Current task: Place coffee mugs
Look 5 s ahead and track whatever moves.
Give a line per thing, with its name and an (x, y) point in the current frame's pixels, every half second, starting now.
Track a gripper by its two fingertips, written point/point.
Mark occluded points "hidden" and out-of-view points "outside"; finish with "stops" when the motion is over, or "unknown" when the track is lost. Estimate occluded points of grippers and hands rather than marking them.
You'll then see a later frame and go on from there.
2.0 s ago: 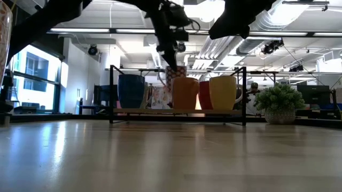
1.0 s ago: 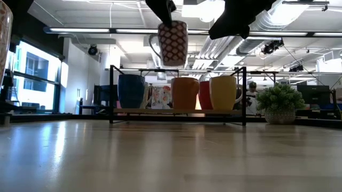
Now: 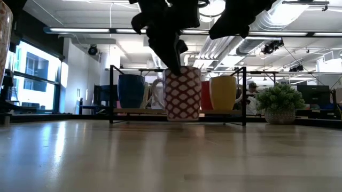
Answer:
red and white lattice-patterned mug: (181, 93) (179, 99) (178, 103) stops
robot's left gripper: (178, 74)/(178, 74) (177, 80)/(176, 80) (181, 70)/(178, 69) (160, 32)/(157, 28) (127, 40)/(123, 37) (117, 29)/(111, 26) (114, 33)/(109, 30) (111, 32)/(106, 29) stops
robot's right gripper: (209, 34)/(210, 37) (210, 36)/(211, 39) (211, 37)/(212, 40) (210, 46)/(211, 48) (182, 31)/(183, 33) (162, 26)/(164, 28) (172, 61)/(174, 63) (180, 76)/(182, 77) (182, 82)/(184, 83) (184, 88)/(186, 89) (184, 90)/(184, 90)

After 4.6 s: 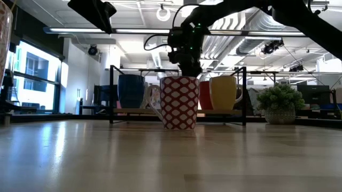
robot's left gripper: (110, 33)/(104, 30) (110, 33)/(104, 30) (109, 33)/(103, 30) (101, 35)/(93, 32) (99, 36)/(92, 33) (98, 37)/(90, 34) stops
robot's right gripper: (184, 88)/(186, 89) (183, 90)/(184, 90) (176, 89)/(176, 89) (176, 84)/(176, 84) (185, 83)/(185, 83) (189, 91)/(189, 91) (189, 91)/(189, 91) (190, 92)/(190, 92) (187, 90)/(190, 91) (186, 68)/(188, 68) (190, 45)/(192, 46)

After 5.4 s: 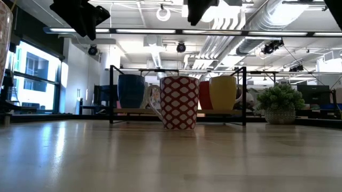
robot's left gripper: (93, 40)/(85, 37) (93, 41)/(86, 38) (94, 41)/(87, 38) (83, 45)/(76, 43) (84, 48)/(77, 46) (84, 48)/(77, 46) (84, 48)/(77, 46) (84, 48)/(77, 46) (84, 48)/(78, 46) (84, 42)/(78, 40) (84, 40)/(79, 38)
robot's right gripper: (191, 24)/(192, 27) (200, 3)/(201, 8) outside outside outside/(31, 33) outside outside/(21, 35) outside/(4, 43) outside (85, 24)/(100, 38) (140, 61)/(147, 64)

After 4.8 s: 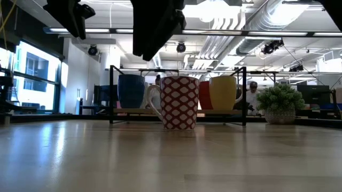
red and white lattice-patterned mug: (178, 103) (178, 103) (186, 103) (186, 103) (186, 103) (186, 103) (186, 103) (187, 103) (191, 104) (192, 103) (187, 64)
robot's left gripper: (84, 39)/(78, 37) (83, 37)/(78, 35) (80, 30)/(75, 28) stops
robot's right gripper: (139, 57)/(146, 61) (149, 72)/(156, 72) (154, 86)/(160, 85) (159, 64)/(164, 65) (180, 65)/(186, 68) (182, 75)/(188, 77) (176, 77)/(182, 80) (176, 99)/(182, 100) (177, 103)/(183, 104) (178, 102)/(178, 102) (175, 62)/(175, 62)

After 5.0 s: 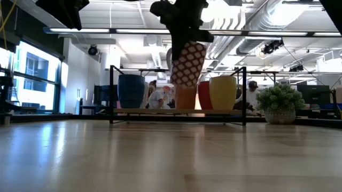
red and white lattice-patterned mug: (187, 64) (178, 77) (172, 87) (179, 89) (186, 91) (191, 91) stops
robot's right gripper: (175, 62)/(175, 62) (162, 76)/(162, 76) (158, 81)/(158, 81) (167, 85)/(167, 85) (175, 87)/(175, 87) (181, 89)/(181, 89) (180, 89)/(181, 89) (181, 89)/(181, 89) stops

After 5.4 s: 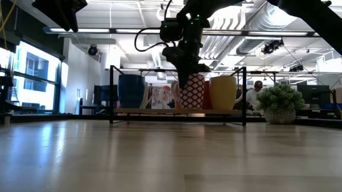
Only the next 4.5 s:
robot's left gripper: (76, 32)/(69, 31) (76, 32)/(69, 31) (76, 32)/(69, 31) (85, 23)/(79, 20) (118, 4)/outside (125, 32)/(121, 25) (126, 29)/(122, 21) (126, 28)/(122, 21) (126, 28)/(122, 21) (127, 29)/(123, 24)
robot's right gripper: (182, 89)/(184, 89) (180, 88)/(186, 89) (175, 42)/(180, 46) (193, 17)/(197, 23) (233, 33)/(231, 42) (316, 15)/(299, 33) outside outside outside (278, 29)/(278, 29)

